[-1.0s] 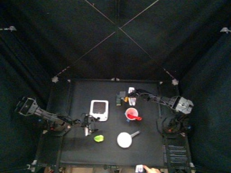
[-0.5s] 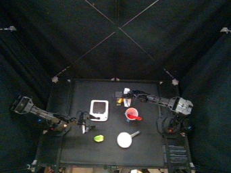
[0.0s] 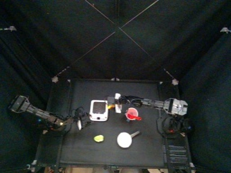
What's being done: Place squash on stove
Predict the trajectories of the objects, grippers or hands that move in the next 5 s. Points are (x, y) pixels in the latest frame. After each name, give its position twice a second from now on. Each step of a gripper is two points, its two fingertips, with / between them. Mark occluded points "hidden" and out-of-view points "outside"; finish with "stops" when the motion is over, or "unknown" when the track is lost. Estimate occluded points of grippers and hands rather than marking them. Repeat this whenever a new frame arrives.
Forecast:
yellow squash: (111, 106) (104, 109) (103, 107) (103, 107) (102, 110) (102, 110) (102, 110) (102, 111) (102, 110) stops
robot's right gripper: (110, 111)/(109, 103) (104, 112)/(104, 105) (103, 110)/(104, 104) (103, 112)/(104, 105) (102, 114)/(103, 106) (102, 116)/(102, 108) (102, 118)/(102, 110) (102, 118)/(102, 110) (103, 117)/(103, 109) (103, 113)/(104, 105) (104, 111)/(104, 104)

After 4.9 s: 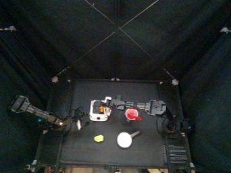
robot's right gripper: (104, 112)/(104, 105) (104, 111)/(105, 105) (106, 111)/(107, 106) (104, 111)/(105, 106) (103, 114)/(103, 108) (104, 107)/(104, 101) (105, 112)/(105, 106) (105, 111)/(106, 106) (104, 112)/(105, 107) (104, 114)/(106, 107) (104, 117)/(105, 110)

